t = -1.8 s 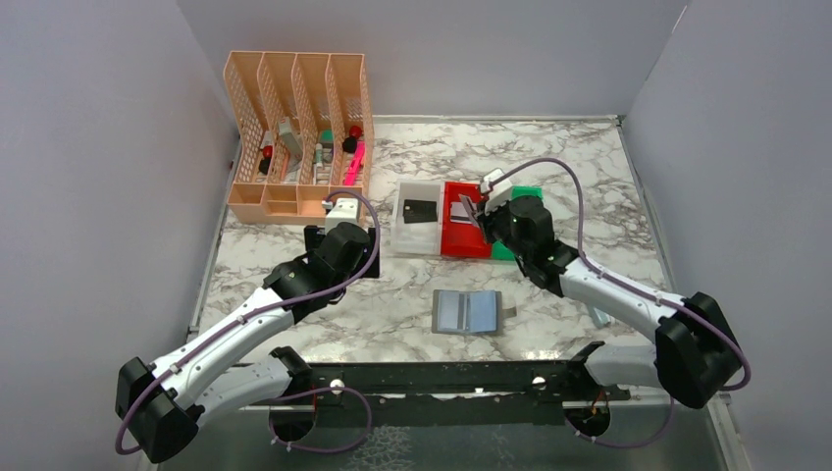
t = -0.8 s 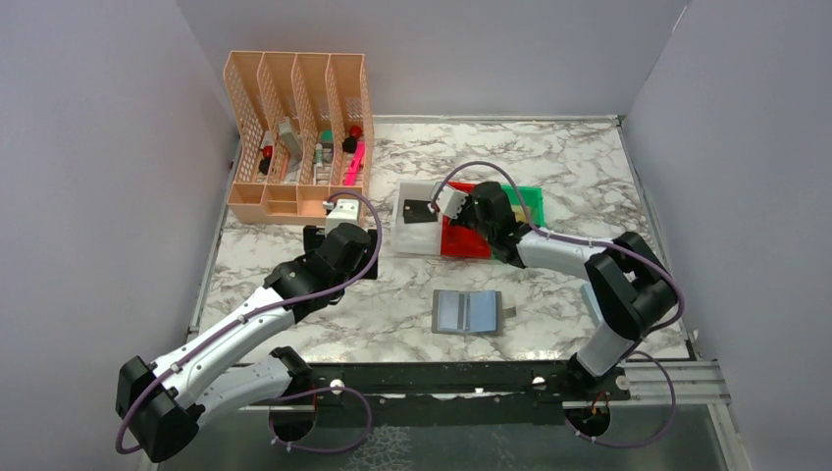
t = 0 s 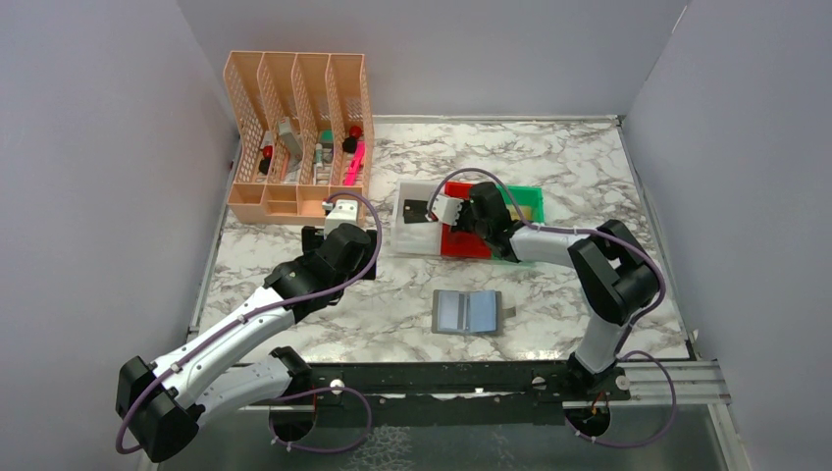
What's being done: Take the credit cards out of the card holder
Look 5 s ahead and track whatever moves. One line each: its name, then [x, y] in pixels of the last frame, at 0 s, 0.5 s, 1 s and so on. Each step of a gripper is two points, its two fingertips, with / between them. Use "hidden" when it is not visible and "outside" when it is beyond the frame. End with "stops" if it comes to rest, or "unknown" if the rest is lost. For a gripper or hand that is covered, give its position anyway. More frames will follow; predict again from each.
robot's left gripper: [326, 255]/[366, 257] [326, 255]/[366, 258] [325, 256]/[366, 259] [325, 256]/[365, 259] [326, 256]/[366, 260] [326, 257]/[366, 260] [326, 257]/[366, 260] [326, 257]/[366, 261] [339, 260]/[378, 263] [369, 265]/[405, 267] [385, 270]/[419, 273]
robot's right gripper: [466, 208]/[466, 207] [465, 218]/[467, 212] [464, 204]/[468, 195] [455, 229]/[478, 216] [453, 292]/[477, 286] [445, 308]/[468, 304] [442, 311]/[464, 308] [450, 308]/[457, 307] [449, 309]/[459, 309] [453, 314]/[463, 313] [455, 313]/[460, 313]

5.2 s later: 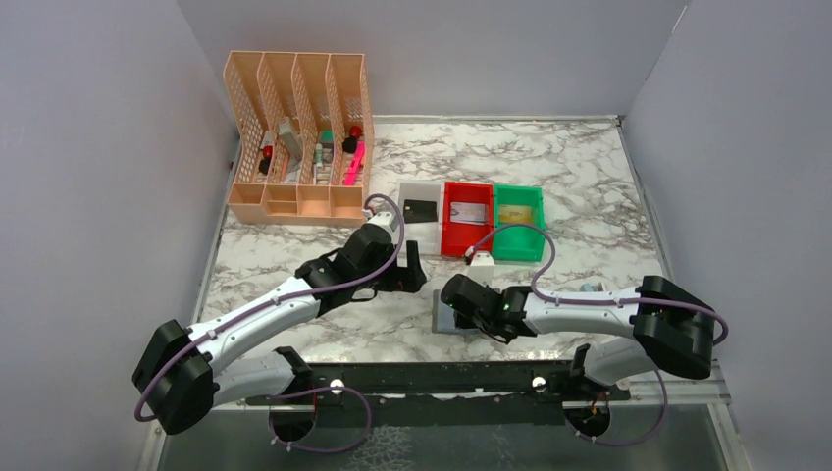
robot's left gripper: [391, 275]/[425, 278] [405, 280]/[438, 284] [425, 287]/[454, 292] [443, 303]/[467, 308] [460, 308]/[474, 312] [475, 310]/[487, 314] [482, 318]/[494, 322] [459, 302]/[478, 308] [459, 302]/[479, 309] [462, 313]/[478, 318] [466, 314]/[480, 317]
robot's right gripper: [457, 312]/[457, 312] [459, 311]/[459, 311] [465, 311]/[465, 311] [468, 311]/[468, 311] [470, 312]/[470, 312] [487, 301]/[495, 305] [506, 297]/[515, 302] [491, 300]/[499, 302] [486, 308]/[492, 309] [491, 315]/[496, 316] [489, 314]/[494, 316]

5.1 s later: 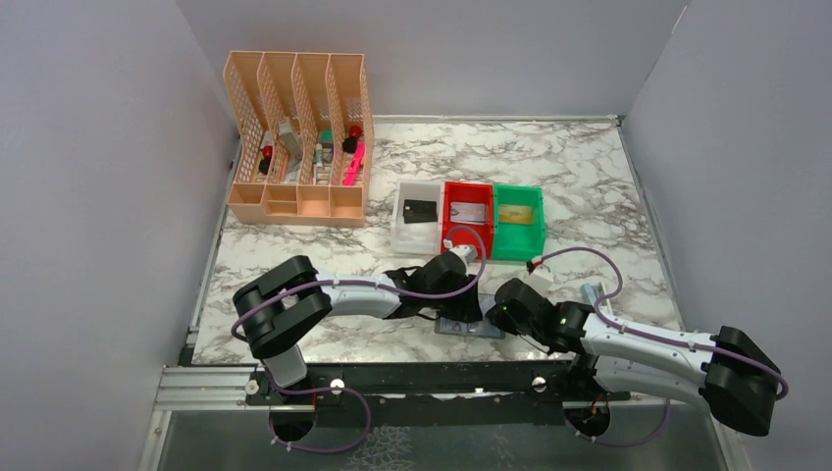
silver credit card with black stripe: [485, 315] [483, 315] [481, 314] [478, 314] [478, 314] [478, 314] [477, 314] [473, 312] [466, 308] [452, 297] [432, 288]
robot's left gripper: [468, 314]/[481, 317] [470, 318]/[479, 319] [470, 319]/[474, 319] [468, 318]/[469, 318] [470, 318]/[478, 319] [472, 320]/[478, 320] [473, 320]/[475, 320] [471, 316]/[471, 316] [463, 311]/[463, 311] [448, 303]/[448, 303] [430, 289]/[430, 289]
robot's right gripper: [489, 314]/[493, 316] [488, 314]/[492, 316] [488, 313]/[492, 315] [488, 313]/[492, 315] [488, 313]/[492, 315] [488, 313]/[492, 315] [488, 313]/[491, 315] [488, 313]/[491, 315] [488, 312]/[492, 314] [475, 306]/[481, 307] [455, 308]/[462, 309]

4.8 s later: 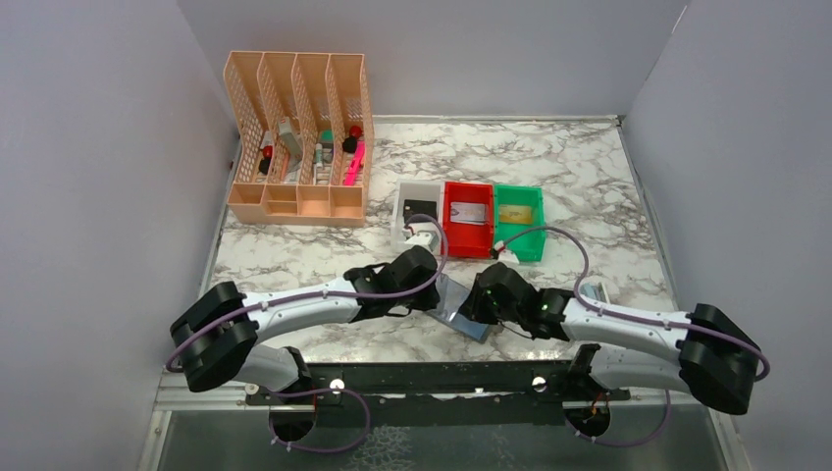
silver credit card with black stripe: [445, 294] [413, 278] [410, 277] [411, 277] [413, 277] [415, 277] [418, 278] [421, 278] [426, 279] [434, 280] [441, 277]
robot's left gripper: [438, 298]/[438, 298] [414, 286]/[414, 286] [409, 283]/[409, 283] [404, 281]/[404, 281] [410, 284]/[410, 284] [415, 285]/[415, 285] [416, 285]/[416, 285] [417, 285]/[417, 285] [421, 276]/[421, 276] [431, 288]/[431, 288] [436, 287]/[436, 287]
robot's right gripper: [461, 309]/[466, 309] [451, 306]/[466, 307] [438, 299]/[454, 299] [437, 302]/[453, 298] [459, 284]/[477, 282] [465, 300]/[482, 299] [461, 299]/[477, 299] [463, 305]/[480, 305] [461, 284]/[482, 282] [444, 280]/[459, 277] [448, 284]/[453, 283]

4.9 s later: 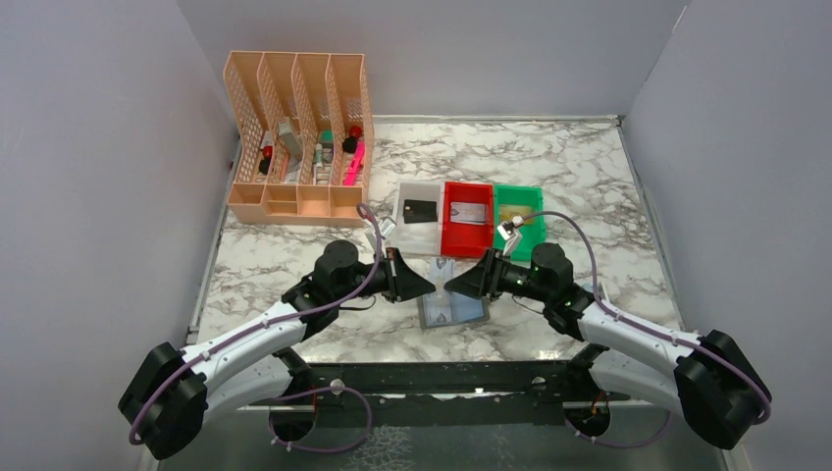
silver credit card with black stripe: [441, 277] [442, 278] [443, 278] [446, 278] [451, 276] [467, 254] [481, 227] [473, 203] hidden hidden hidden
robot's left gripper: [435, 287]/[435, 287] [437, 289]/[437, 289] [438, 289]/[438, 289] [438, 288]/[439, 288] [421, 284]/[442, 288] [372, 257]/[407, 261] [343, 253]/[382, 258] [339, 253]/[378, 259] stops
robot's right gripper: [447, 285]/[454, 283] [449, 282]/[450, 281] [449, 284]/[450, 283] [449, 285]/[449, 284] [454, 284]/[454, 284] [473, 255]/[473, 255] [484, 229]/[484, 229] [477, 204]/[477, 204] stops

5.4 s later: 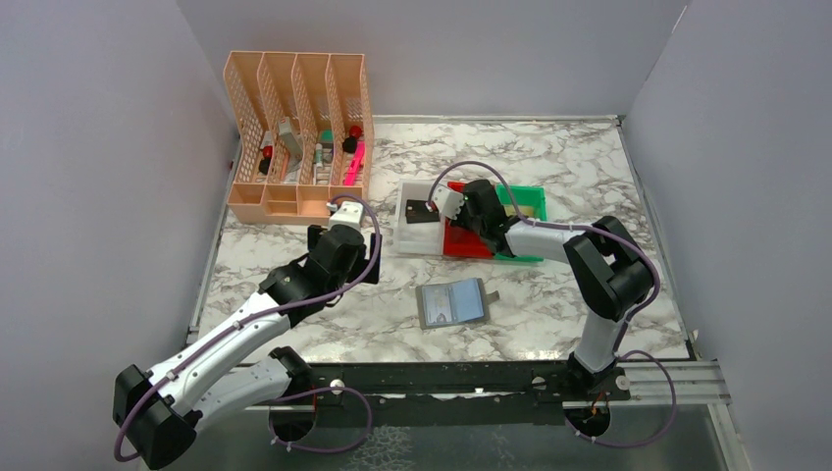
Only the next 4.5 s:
robot's left gripper: [335, 254]/[374, 260] [335, 255]/[374, 262] [335, 255]/[374, 262] [336, 256]/[375, 263] [379, 265]/[410, 275] [422, 293]/[438, 297] [430, 309]/[439, 311] stops
robot's right gripper: [471, 212]/[474, 206] [471, 214]/[474, 208] [462, 195]/[478, 184] [449, 281]/[459, 280] [448, 306]/[457, 305] [447, 309]/[453, 310] [449, 308]/[454, 310] stops

